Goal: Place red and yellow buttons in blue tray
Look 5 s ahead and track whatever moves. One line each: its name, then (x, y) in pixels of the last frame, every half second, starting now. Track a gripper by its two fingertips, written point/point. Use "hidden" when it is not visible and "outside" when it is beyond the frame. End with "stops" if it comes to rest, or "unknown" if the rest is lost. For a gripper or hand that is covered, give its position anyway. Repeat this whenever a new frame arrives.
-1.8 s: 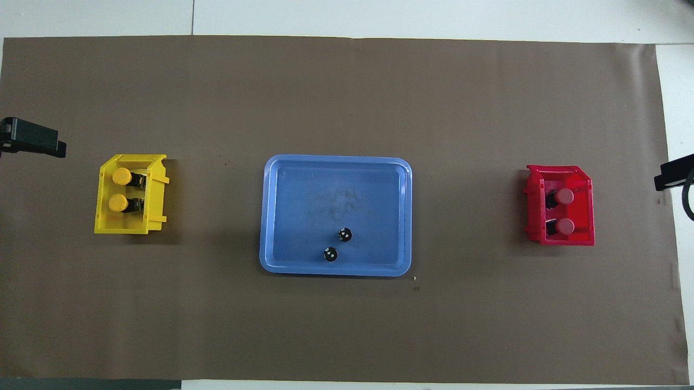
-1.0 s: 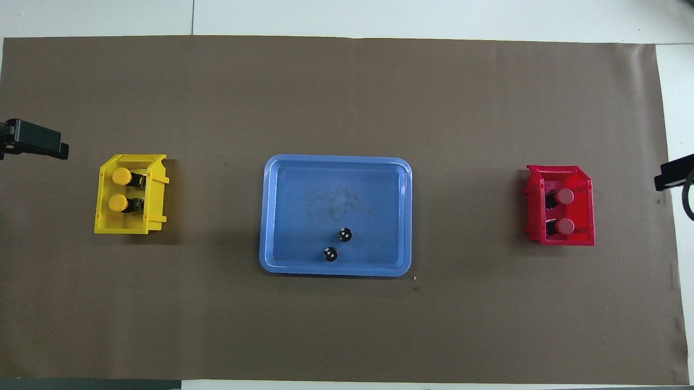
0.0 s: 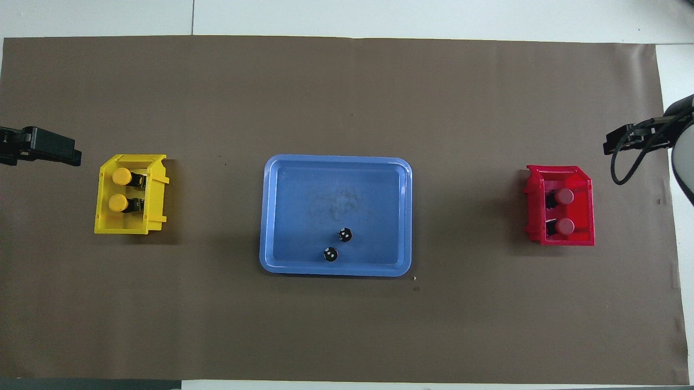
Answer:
red push button: (560, 197) (560, 197) (560, 197) (560, 197) (560, 197) (560, 195) (567, 166) (443, 159) hidden hidden (344, 192)
robot's left gripper: (74, 157)/(13, 157) (82, 169)/(23, 169) (90, 172)/(31, 171) (88, 172)/(30, 171) (86, 172)/(28, 171) (88, 170)/(29, 172) (88, 169)/(29, 173) (82, 170)/(23, 174) (86, 178)/(28, 184) (99, 174)/(47, 179) (105, 158)/(66, 163)
robot's right gripper: (647, 146)/(609, 148) (598, 163)/(568, 165) (583, 176)/(556, 179) (579, 182)/(552, 185) (573, 188)/(548, 191) (569, 190)/(551, 193) (598, 161)/(578, 165) (447, 145)/(426, 146) (365, 171)/(347, 169) (352, 186)/(334, 184) (360, 184)/(333, 180)

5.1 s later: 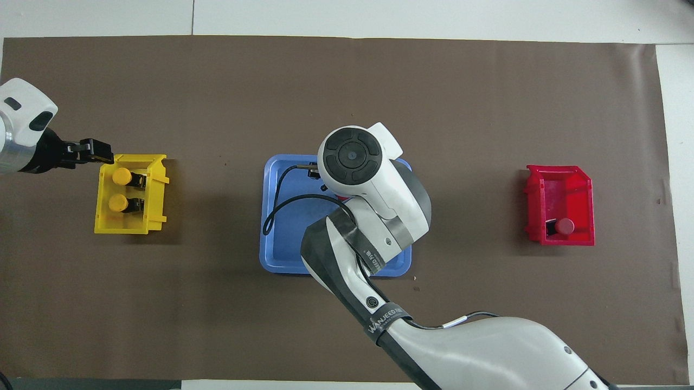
red push button: (561, 226) hidden hidden (561, 226) (561, 226) (561, 226) (561, 226) (572, 216) (541, 165) (436, 169) (402, 179)
yellow push button: (129, 178) (129, 178) (129, 178) (129, 178) (129, 178) (129, 178) (119, 155) (246, 173) (310, 194) stops
robot's left gripper: (108, 157)/(71, 162) (124, 159)/(93, 163) (130, 162)/(100, 166) (130, 168)/(101, 172) (135, 170)/(107, 174) (131, 171)/(114, 174) (116, 144)/(97, 148) (264, 165)/(246, 169) (314, 186)/(297, 190) (318, 188)/(292, 195) (220, 170)/(176, 175)
robot's right gripper: (363, 180)/(332, 176) (507, 159)/(470, 161) (582, 206)/(550, 210) (579, 206)/(551, 208) (577, 212)/(551, 213) (575, 219)/(550, 221) (573, 225)/(551, 226) (582, 215)/(564, 217) (558, 162)/(536, 164) (445, 166)/(426, 165) (415, 178)/(396, 177)

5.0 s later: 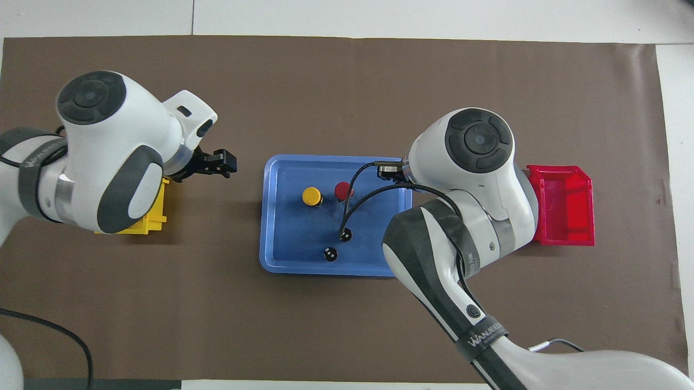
red push button: (402, 179) hidden (383, 190) stops
yellow push button: hidden (126, 204) (126, 204) (126, 204) (126, 204) (126, 204) (126, 204) (126, 204) (136, 194) (161, 179) (240, 185)
robot's left gripper: (223, 171)/(179, 175) (129, 168)/(84, 169) (115, 167)/(67, 168) (120, 181)/(85, 184) (126, 195)/(95, 198) (131, 197)/(101, 199) (132, 198)/(104, 200) (131, 199)/(109, 200) (135, 194)/(116, 197) (162, 171)/(141, 174) (250, 177)/(231, 182)
robot's right gripper: (415, 178)/(397, 177) (397, 187)/(380, 186) (417, 181)/(379, 176) (550, 155)/(497, 141) outside/(647, 173) outside/(660, 181) outside/(665, 184) outside/(647, 183) stops

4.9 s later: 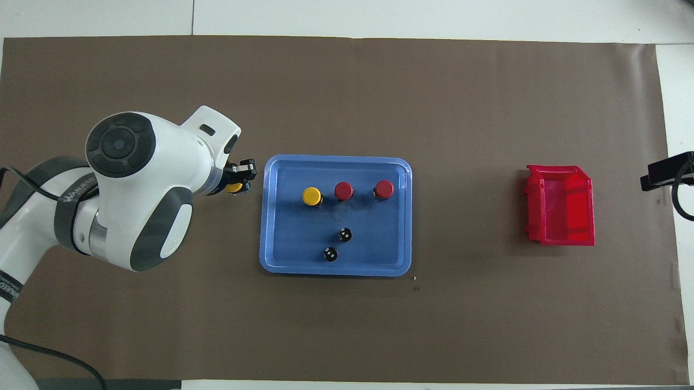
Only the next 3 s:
yellow push button: (236, 184) (261, 190) (280, 195) stops
robot's left gripper: (242, 176)/(223, 181) (278, 185)/(260, 190) (283, 186)/(266, 191) (288, 185)/(256, 194) (253, 176)/(209, 182) (143, 143)/(89, 149) (91, 144)/(33, 148)

